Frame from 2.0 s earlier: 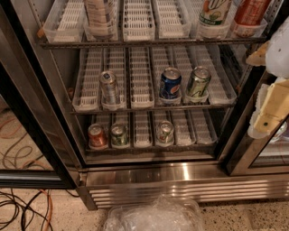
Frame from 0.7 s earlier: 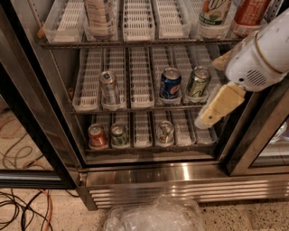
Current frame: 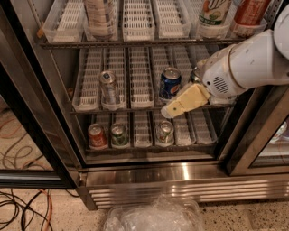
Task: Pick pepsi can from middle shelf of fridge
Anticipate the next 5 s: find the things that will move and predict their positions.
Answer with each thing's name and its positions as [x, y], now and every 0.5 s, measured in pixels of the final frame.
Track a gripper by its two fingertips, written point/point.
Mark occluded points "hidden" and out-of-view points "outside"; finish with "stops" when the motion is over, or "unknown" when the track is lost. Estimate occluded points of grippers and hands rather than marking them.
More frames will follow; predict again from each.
robot gripper: [164, 113]/[198, 64] [149, 108]/[193, 69] [141, 108]/[191, 75] [137, 111]/[189, 83] [137, 113]/[192, 90] [141, 111]/[194, 94] [145, 100]/[186, 92] [147, 98]/[186, 91] [151, 96]/[182, 90] [153, 95]/[181, 90] [151, 95]/[185, 90]

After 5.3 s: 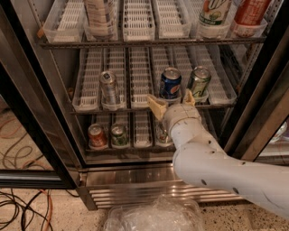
blue Pepsi can: [170, 84] [170, 84] [170, 84] [170, 84] [170, 84] [170, 83] [169, 82] [168, 81] [168, 71] [167, 65] [166, 73]
robot gripper: [149, 96]/[188, 90] [148, 96]/[188, 90] [148, 95]/[185, 89] [150, 89]/[186, 85] [150, 86]/[186, 82] [151, 83]/[185, 81] [154, 81]/[183, 80] [155, 81]/[183, 80] [154, 73]/[183, 71] [153, 68]/[184, 65] [151, 77]/[183, 71]

